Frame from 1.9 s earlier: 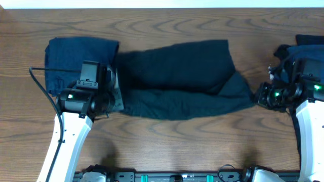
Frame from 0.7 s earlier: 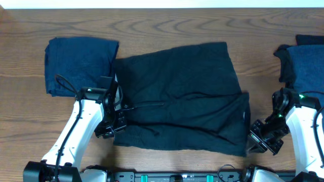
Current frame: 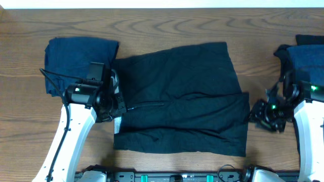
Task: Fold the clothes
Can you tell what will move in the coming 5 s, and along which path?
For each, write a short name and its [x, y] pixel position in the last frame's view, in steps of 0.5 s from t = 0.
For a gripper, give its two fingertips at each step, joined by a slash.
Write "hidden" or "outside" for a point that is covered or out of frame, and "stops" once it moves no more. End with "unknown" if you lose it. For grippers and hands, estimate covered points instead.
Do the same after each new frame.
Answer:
dark navy shorts: [183, 101] [183, 101] [185, 95] [187, 89] [188, 86] [188, 86] [188, 85] [188, 80] [191, 76] stops
robot's left gripper: [115, 105]/[118, 104] [124, 94]/[124, 94] [130, 99]/[130, 99] [139, 78]/[140, 78] [140, 69]/[140, 69] [125, 72]/[126, 72] [125, 84]/[126, 84] [125, 83]/[126, 83] [118, 86]/[127, 85] [121, 97]/[134, 97] [129, 106]/[129, 106]
robot's right gripper: [246, 119]/[254, 124] [229, 90]/[229, 90] [219, 90]/[219, 90] [227, 76]/[227, 76] [236, 67]/[237, 67] [260, 81]/[260, 81] [246, 102]/[246, 102] [245, 80]/[245, 80] [242, 71]/[260, 79] [249, 72]/[274, 83] [251, 81]/[269, 88]

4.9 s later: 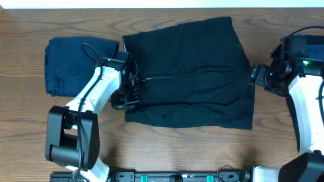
robot's left gripper: [129, 105]/[130, 105] [124, 109]/[129, 109] [116, 103]/[133, 102] [129, 115]/[133, 115] [127, 118]/[131, 118] [123, 125]/[127, 124] [119, 105]/[124, 104] [119, 105]/[124, 105] [119, 102]/[124, 102] stops
robot's right gripper: [250, 79]/[270, 87] [251, 86]/[268, 93] [251, 85]/[269, 93] [250, 85]/[269, 93] [250, 90]/[266, 97] [247, 96]/[262, 103] [239, 103]/[252, 110] [236, 108]/[251, 115] [244, 104]/[258, 111] [241, 115]/[253, 122] [248, 133]/[248, 133]

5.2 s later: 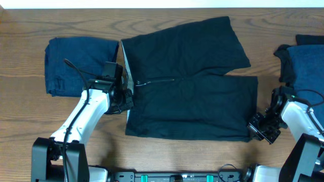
dark navy shorts: [191, 82] [193, 84] [193, 84] [193, 84] [193, 84] [193, 84] [193, 84] [197, 86] stops
robot's left gripper: [120, 102]/[125, 101] [120, 102]/[125, 101] [121, 96]/[126, 96] [128, 89]/[129, 89] [131, 98]/[131, 98] [129, 80]/[130, 80] [139, 77]/[139, 77] [135, 81]/[136, 81] [132, 80]/[142, 79] [137, 82]/[146, 81] [141, 82]/[148, 81]
robot's right gripper: [251, 137]/[251, 137] [246, 135]/[256, 144] [254, 98]/[259, 102] [259, 86]/[259, 86] [258, 88]/[258, 88] [264, 60]/[264, 60] [240, 58]/[240, 58] [249, 68]/[249, 68] [243, 67]/[252, 71] [246, 63]/[255, 67] [242, 64]/[252, 67]

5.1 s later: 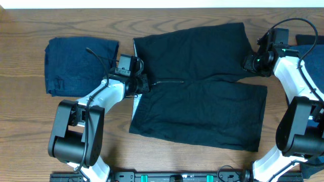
dark navy shorts: [199, 87] [196, 87] [192, 87] stops
robot's left gripper: [142, 82]/[147, 81] [145, 81]/[145, 81] [132, 81]/[133, 81] [120, 82]/[127, 81] [134, 82]/[136, 82] [136, 90]/[137, 90] [134, 53]/[135, 53] [139, 65]/[142, 65] [140, 65]/[142, 65] [130, 67]/[134, 67] [118, 84]/[127, 83]
robot's right gripper: [242, 64]/[252, 68] [242, 64]/[252, 68] [242, 65]/[252, 69] [244, 73]/[253, 77] [251, 90]/[251, 90] [250, 89]/[250, 89] [249, 62]/[249, 62] [242, 64]/[242, 64] [249, 67]/[249, 67] [251, 67]/[258, 69] [254, 113]/[262, 119]

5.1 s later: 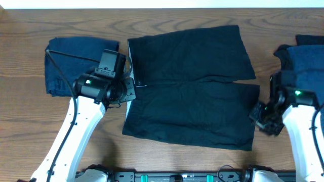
robot's left gripper: [118, 85]/[127, 84] [121, 97]/[129, 96] [122, 98]/[130, 98] [122, 98]/[130, 97] [122, 98]/[130, 97] [122, 98]/[130, 97] [122, 99]/[130, 98] [120, 115]/[129, 114] [118, 129]/[135, 125] [121, 131]/[134, 124] [129, 128]/[130, 128]
robot's right gripper: [251, 123]/[259, 130] [247, 141]/[253, 148] [247, 143]/[253, 151] [245, 144]/[252, 154] [242, 144]/[251, 158] [242, 142]/[249, 153] [243, 144]/[243, 144] stops

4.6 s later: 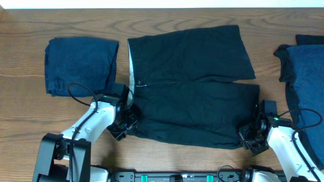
dark navy shorts: [192, 87] [192, 87] [190, 85] [188, 77] [190, 67] [192, 61] [192, 59] stops
robot's left gripper: [122, 131]/[133, 124] [129, 128]/[130, 128] [127, 127]/[127, 126] [125, 105]/[126, 105] [120, 80]/[121, 80] [121, 56]/[122, 56] [122, 47]/[123, 47] [126, 47]/[126, 47] [113, 44]/[132, 40] [122, 55]/[123, 54] [138, 66]/[139, 66]
robot's right gripper: [243, 143]/[243, 143] [243, 142]/[243, 142] [249, 124]/[249, 124] [257, 102]/[257, 102] [260, 72]/[260, 72] [260, 45]/[260, 45] [248, 41]/[248, 41] [236, 38]/[236, 38] [222, 26]/[241, 32] [241, 49]/[241, 49] [232, 65]/[232, 65]

